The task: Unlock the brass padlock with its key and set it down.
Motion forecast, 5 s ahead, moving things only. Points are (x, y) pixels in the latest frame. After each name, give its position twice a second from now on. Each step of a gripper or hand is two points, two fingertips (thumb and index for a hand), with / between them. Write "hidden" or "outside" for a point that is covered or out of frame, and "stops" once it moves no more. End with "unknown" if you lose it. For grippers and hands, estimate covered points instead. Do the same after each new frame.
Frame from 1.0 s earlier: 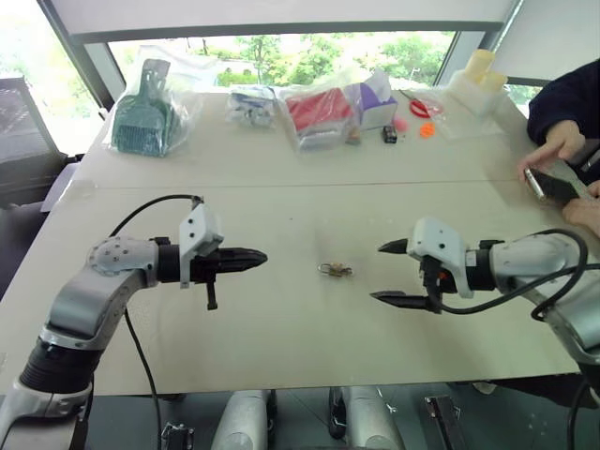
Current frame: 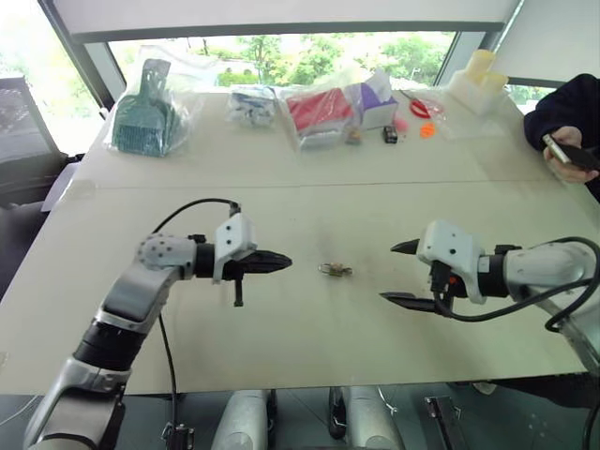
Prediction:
brass padlock: (331, 269) (333, 269) (336, 270) (337, 270) (325, 259) (303, 237) (286, 217) (287, 215) (293, 212) (282, 214) (287, 211)
small silver key: (346, 271) (349, 271) (352, 272) (352, 272) (340, 261) (318, 237) (302, 217) (303, 215) (309, 212) (299, 214) (305, 211)
black smartphone: (572, 155) (576, 165) (584, 176) (587, 180) (583, 180) (577, 179) (572, 178) stops
left gripper: (292, 261)/(292, 263) (315, 259)/(313, 277) (335, 254)/(332, 290) (344, 258)/(341, 287) (332, 253)/(331, 266) (310, 230)/(310, 244) (292, 210)/(294, 225) (292, 207)/(294, 222) (302, 203)/(302, 219) (289, 206)/(290, 221) (294, 204)/(294, 219)
right gripper: (390, 248)/(379, 294) (400, 253)/(385, 299) (409, 260)/(391, 305) (410, 260)/(391, 305) (384, 241)/(368, 286) (345, 212)/(333, 257) (310, 191)/(302, 235) (298, 211)/(299, 216) (306, 210)/(306, 215) (298, 191)/(299, 225) (289, 188)/(292, 223)
human hand on the left: (552, 137)/(547, 157) (554, 148)/(552, 169) (560, 162)/(562, 187) (561, 167)/(565, 192) (557, 168)/(561, 189) (548, 168)/(553, 183) (541, 169)/(546, 178) (576, 168)/(545, 176) (575, 163)/(544, 175) (574, 160)/(542, 175) (577, 166)/(542, 175)

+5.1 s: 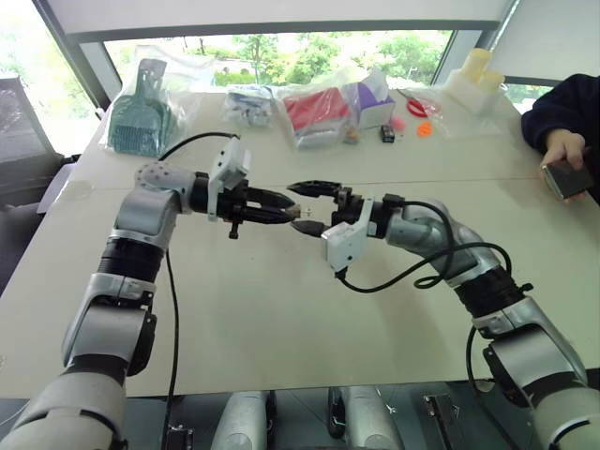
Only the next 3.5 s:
brass padlock: (288, 211) (285, 212) (284, 213) (285, 213) (286, 213) (289, 217) (292, 227) (293, 243)
small silver key: (306, 211) (303, 214) (302, 215) (302, 215) (303, 215) (304, 220) (307, 231) (308, 246)
left gripper: (295, 203)/(295, 218) (291, 196)/(292, 223) (287, 192)/(288, 225) (281, 206)/(282, 218) (282, 214)/(282, 218) (275, 223)/(275, 225) (264, 232)/(264, 235) (264, 238)/(264, 241)
right gripper: (287, 188)/(291, 223) (286, 199)/(291, 218) (286, 205)/(290, 216) (287, 205)/(291, 216) (288, 205)/(291, 216) (290, 212)/(295, 222) (295, 222)/(300, 237) (308, 226)/(314, 261)
human hand on the left: (577, 167)/(542, 175) (574, 166)/(542, 176) (574, 162)/(542, 176) (574, 162)/(542, 176) (573, 162)/(541, 176) (571, 161)/(539, 174) (567, 160)/(537, 169) (559, 158)/(535, 158)

